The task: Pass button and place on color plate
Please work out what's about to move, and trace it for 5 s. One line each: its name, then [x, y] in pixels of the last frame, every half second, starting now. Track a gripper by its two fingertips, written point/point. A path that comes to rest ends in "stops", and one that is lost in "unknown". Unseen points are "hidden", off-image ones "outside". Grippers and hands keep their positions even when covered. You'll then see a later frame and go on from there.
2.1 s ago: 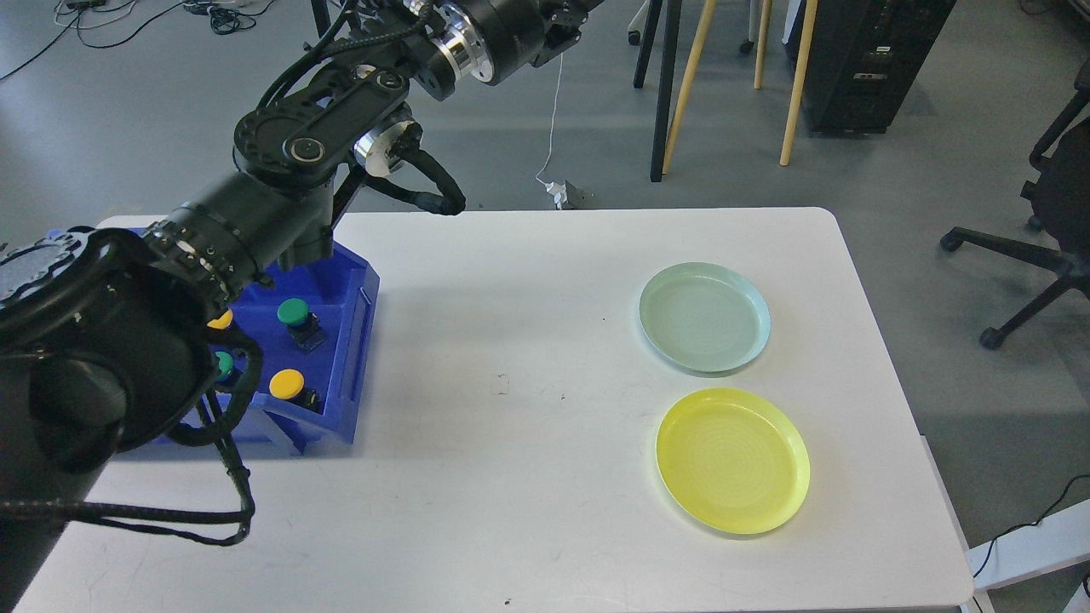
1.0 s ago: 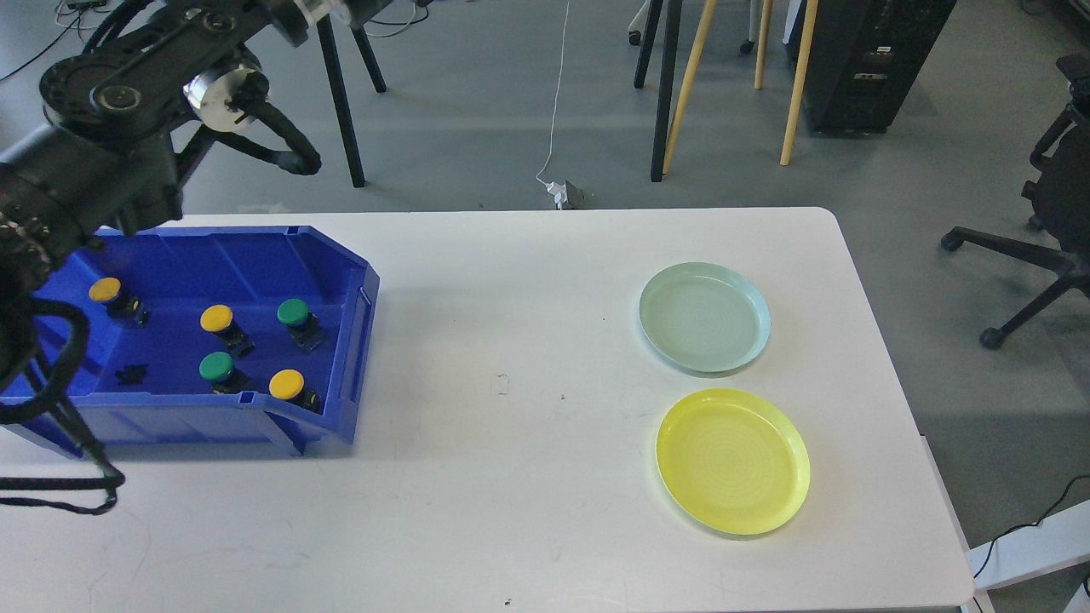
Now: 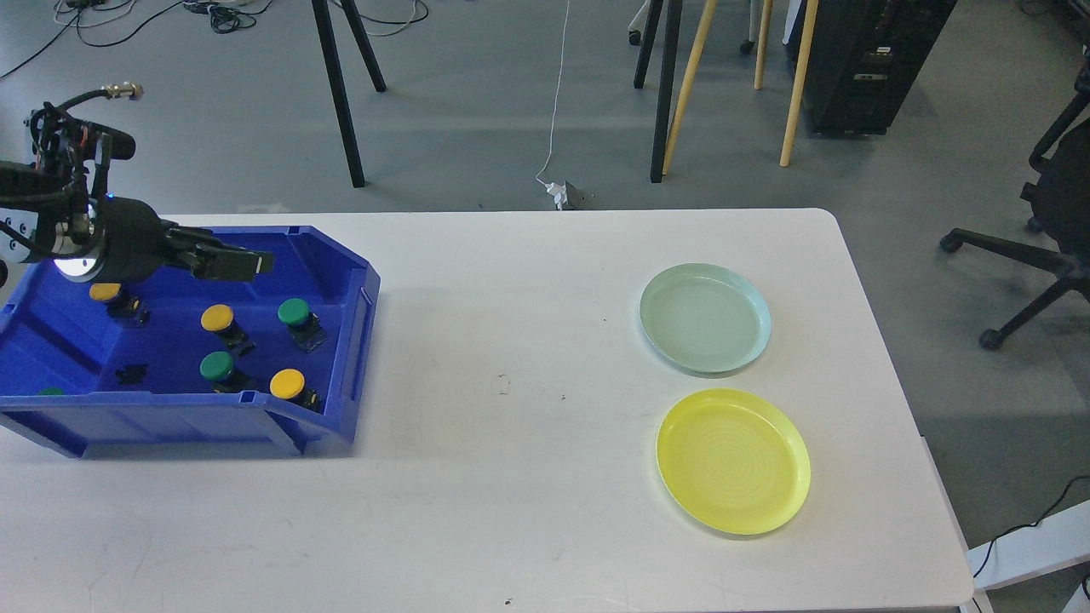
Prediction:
yellow push button: [227, 330] [227, 330] [227, 330] [227, 330] [227, 329] [205, 321] [133, 290] [133, 238] hidden hidden hidden
robot's left gripper: [263, 256]/[204, 236] [260, 298]/[200, 287] [252, 322]/[195, 312] [233, 322]/[185, 312] [219, 330]/[197, 325] [192, 320]/[174, 317] [117, 316]/[97, 313] [116, 115]/[95, 110] outside outside outside
robot's right gripper: outside/[1083, 20] outside/[1070, 36] outside/[1066, 44] outside/[1065, 45] outside/[1062, 54] outside/[1020, 69] [933, 18]/[924, 90] [905, 27]/[897, 98] outside/[791, 58] outside/[737, 4] outside/[525, 48]

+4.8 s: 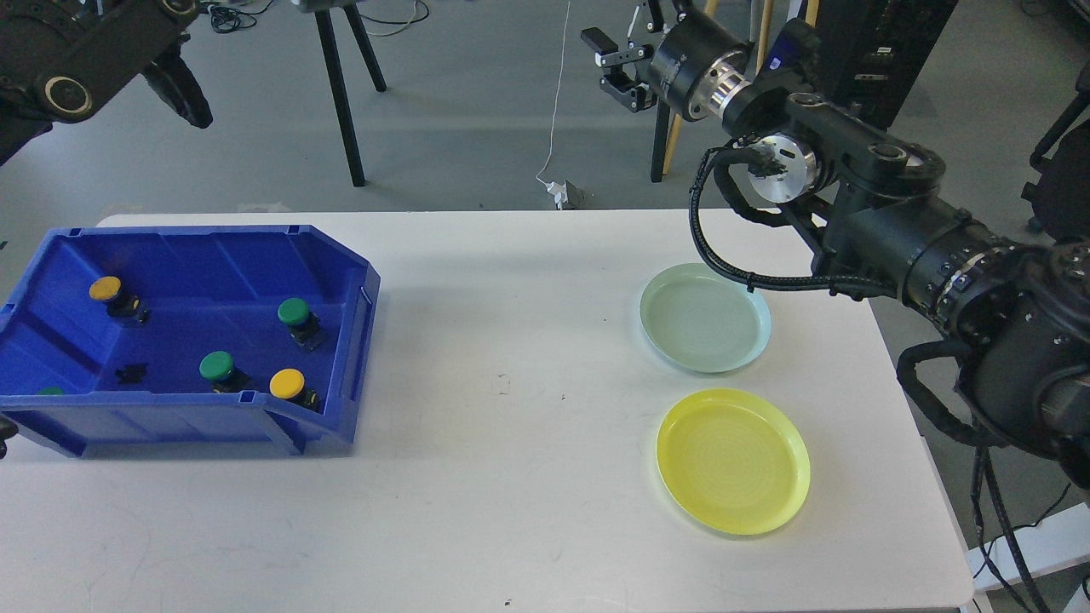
robot's right gripper: outside/[583, 31] outside/[464, 66] outside/[488, 86] outside/[545, 72] outside/[524, 66] outside/[543, 44] outside outside outside outside outside

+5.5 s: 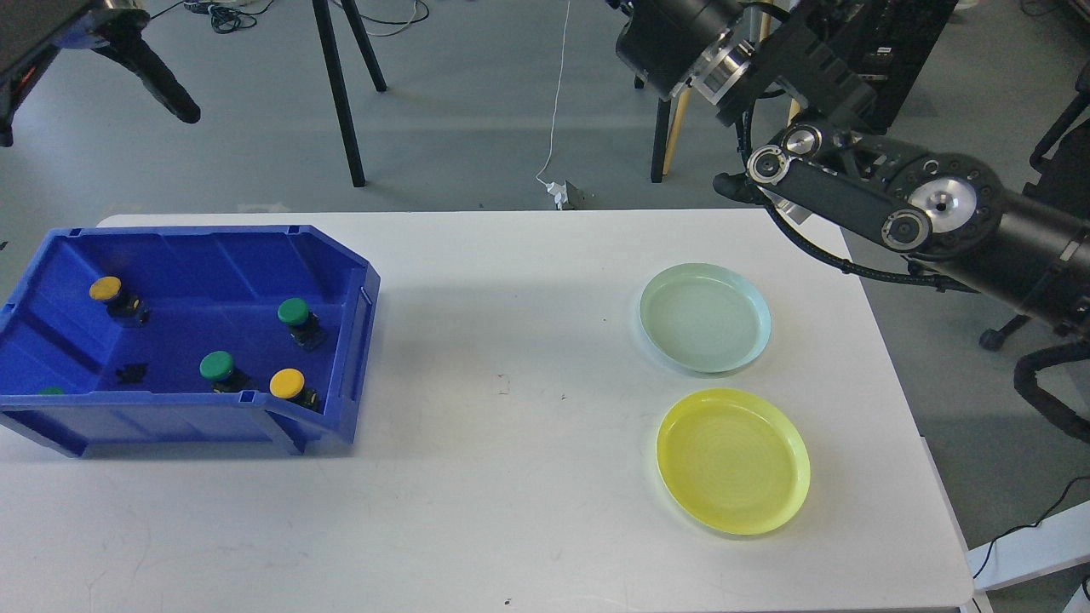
yellow push button: hidden hidden hidden hidden hidden hidden hidden hidden [676, 65] [700, 261] [741, 411]
robot's right gripper: outside outside outside outside outside outside outside outside [676, 18]/[683, 25] [694, 266]/[700, 271] [765, 449]/[776, 456]

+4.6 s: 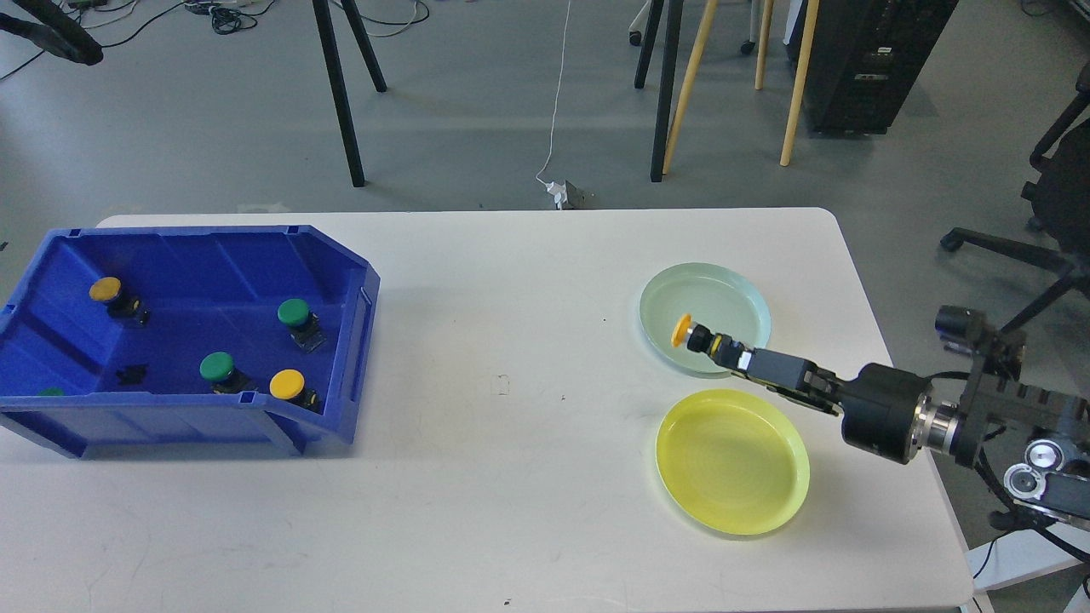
yellow push button: [710, 344] [754, 439] [712, 471] stops
robot's left gripper: outside outside outside outside [326, 161]/[276, 160] [288, 293]/[236, 283] [307, 326]/[253, 317] [324, 319]/[286, 312] [289, 314]/[282, 313] [273, 316]/[260, 313] [249, 339]/[217, 330]
robot's right gripper: [718, 349]/[725, 353] [761, 449]/[779, 460] [742, 444]/[775, 465] [771, 231]/[783, 269] [847, 25]/[834, 91] [771, 254]/[795, 287] [765, 280]/[791, 312] [756, 286]/[782, 317] [753, 287]/[779, 317] [748, 288]/[774, 318] [739, 289]/[765, 318]

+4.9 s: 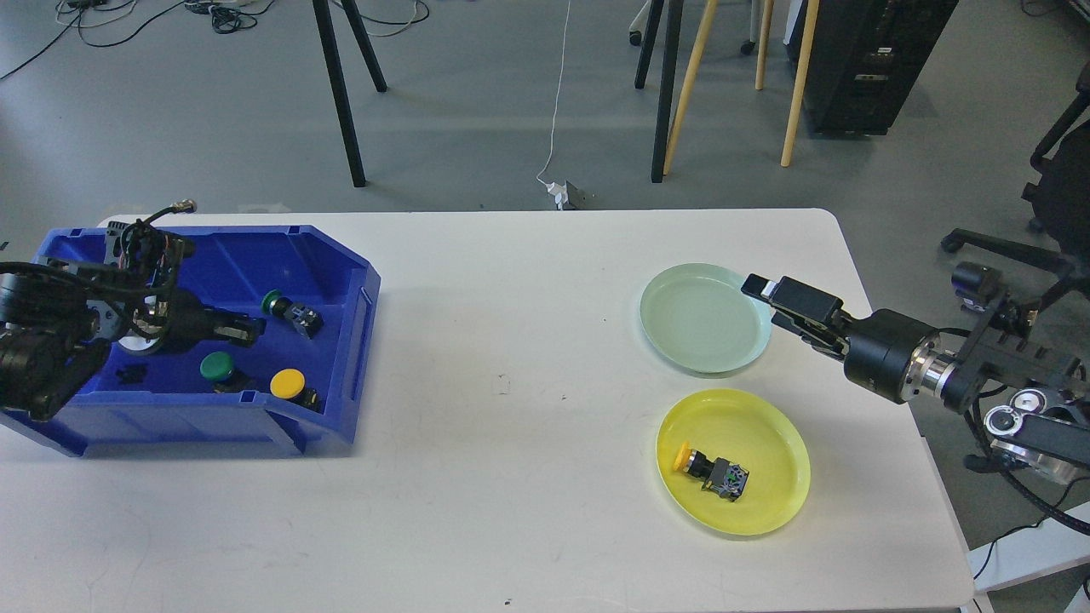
green push button: [225, 375] [225, 375] [225, 375] [225, 375] [226, 375] [214, 365] [183, 299] [221, 100] [342, 84] [445, 88] [497, 81]
robot's left gripper: [250, 334]/[229, 328] [241, 336]/[183, 324] [242, 333]/[185, 317] [239, 365]/[183, 350] [227, 375]/[192, 365] [211, 369]/[187, 362] [176, 303]/[151, 295] [197, 98]/[178, 105] [386, 92]/[373, 103] [459, 89]/[447, 96] [478, 82]/[464, 84]
robot's right gripper: [744, 287]/[771, 317] [736, 287]/[763, 316] [738, 286]/[765, 314] [738, 289]/[765, 318] [734, 293]/[762, 320] [734, 293]/[762, 320] [719, 290]/[747, 317] [693, 264]/[718, 293] [692, 141]/[689, 200] [595, 107]/[577, 180] [541, 73]/[520, 155]

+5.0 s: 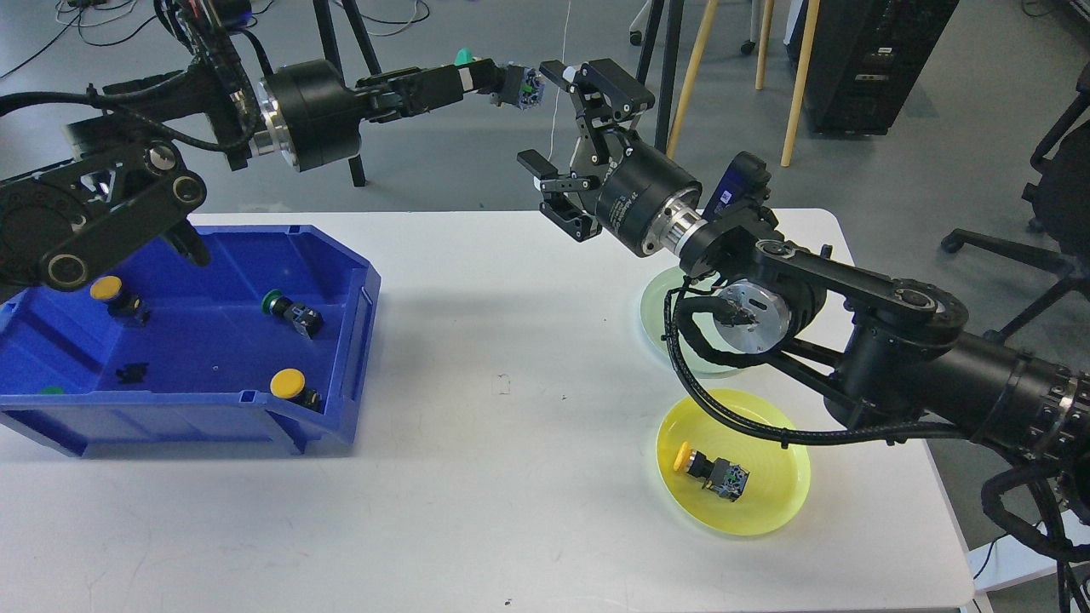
green push button: [499, 80] [523, 85] [518, 78] [519, 78] [514, 73] [511, 70] [507, 67] [540, 99] [630, 189] [719, 280] [714, 310]
robot's left gripper: [480, 80]/[466, 82] [503, 84]/[490, 85] [500, 79]/[486, 79] [501, 80]/[487, 80] [497, 75]/[483, 74] [497, 75]/[481, 74] [501, 78]/[458, 75] [494, 134]/[452, 134] [440, 37]/[403, 53] outside/[391, 17] outside/[390, 18]
robot's right gripper: [543, 69]/[521, 152] [549, 49]/[525, 126] [528, 51]/[507, 121] [527, 46]/[510, 99] [533, 48]/[517, 96] [527, 60]/[520, 81] [525, 58]/[519, 75] [540, 43]/[534, 61] [687, 195]/[683, 208] [752, 276]/[747, 297] [743, 279]/[735, 330]

